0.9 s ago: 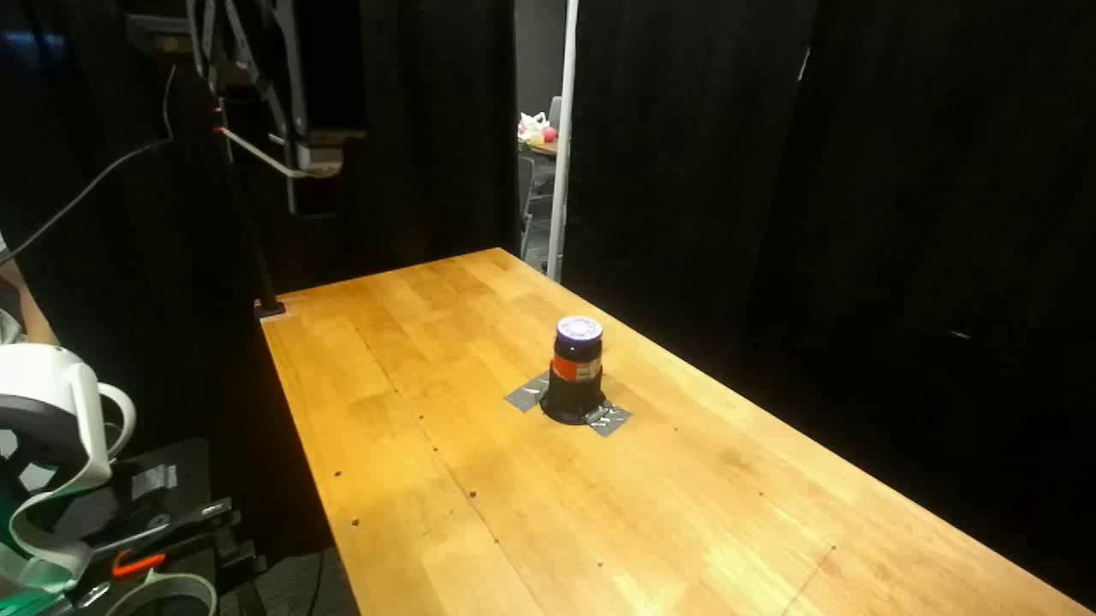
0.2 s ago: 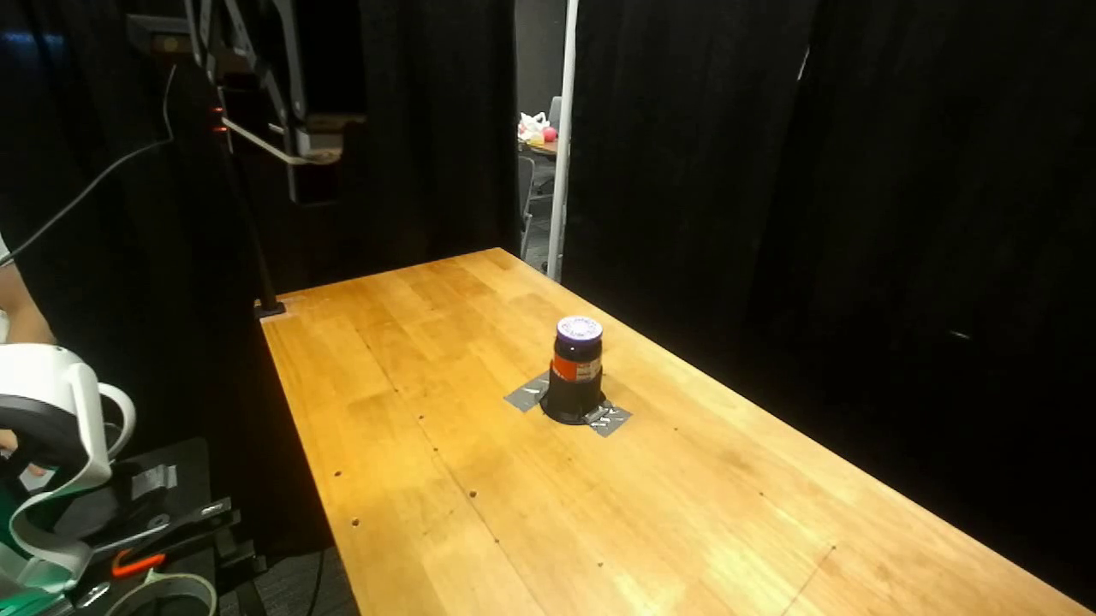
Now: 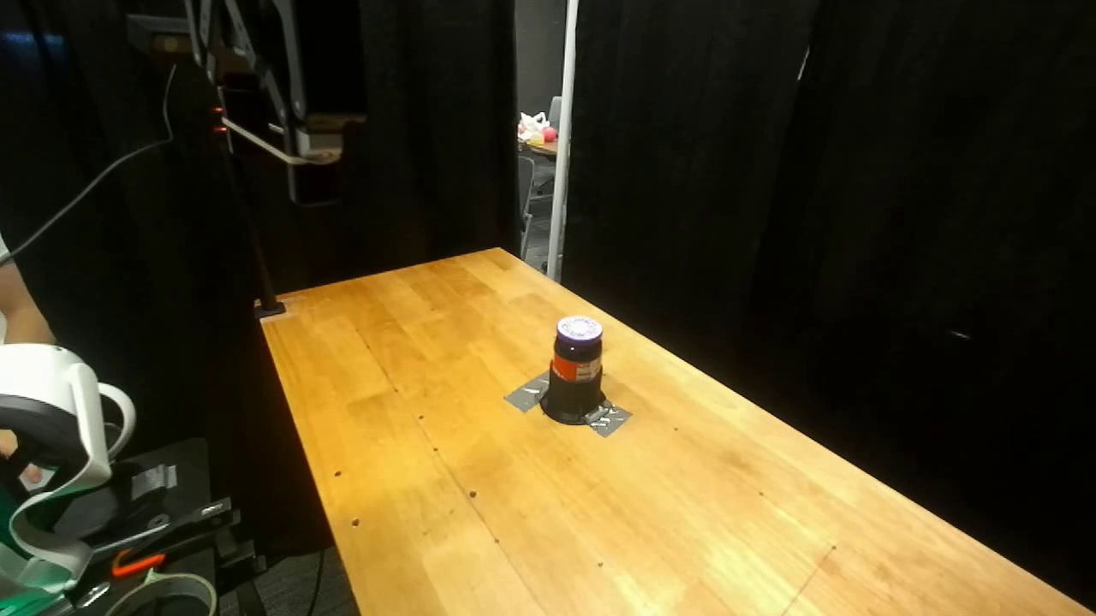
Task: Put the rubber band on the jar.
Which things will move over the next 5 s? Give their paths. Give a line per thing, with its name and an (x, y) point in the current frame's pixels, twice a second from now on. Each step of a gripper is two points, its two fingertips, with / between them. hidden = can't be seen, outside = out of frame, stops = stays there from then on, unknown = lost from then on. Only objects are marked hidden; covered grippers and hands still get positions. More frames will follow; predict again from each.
beige rubber band: (281, 144) (384, 144) (490, 222) (544, 275) (574, 302) (590, 317) (594, 329) (594, 337) (584, 338) (573, 344) (564, 355)
gripper: (319, 204)/(258, 160) (421, 184)/(366, 160) (520, 247)/(475, 227) (571, 300)/(529, 276) (594, 324)/(552, 299) (610, 337)/(569, 312) (616, 348)/(575, 322) (614, 358)/(574, 331) (605, 361)/(564, 332) (591, 371)/(549, 337) (583, 386)/(542, 350)

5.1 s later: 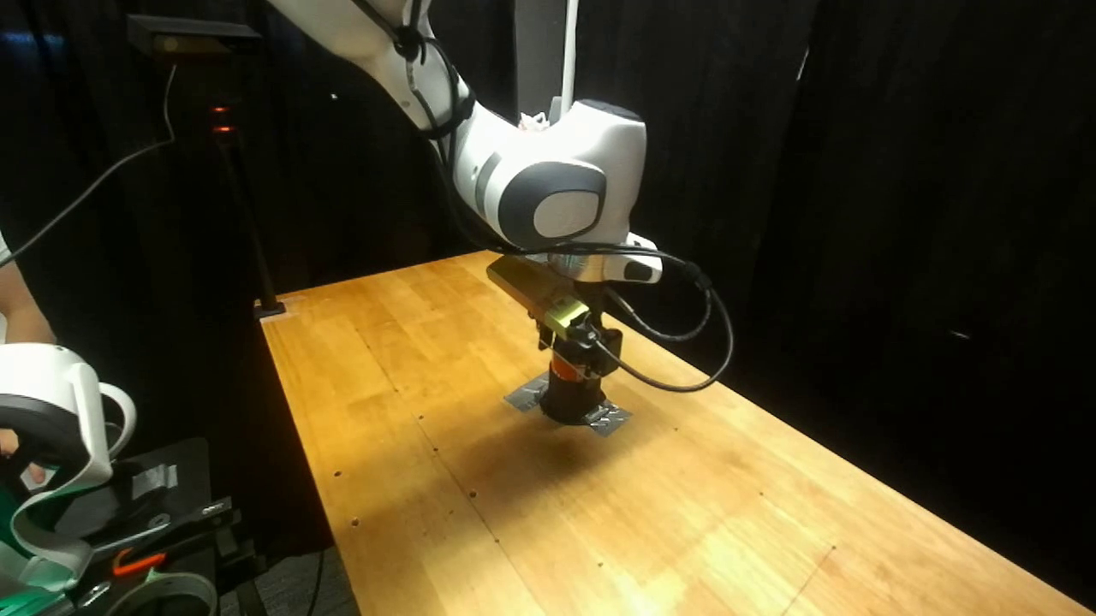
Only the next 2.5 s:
gripper: (586, 385)/(545, 350) (586, 385)/(546, 352) (572, 380)/(546, 358) (563, 366)/(560, 364) (561, 355)/(557, 352) (555, 362)/(551, 359)

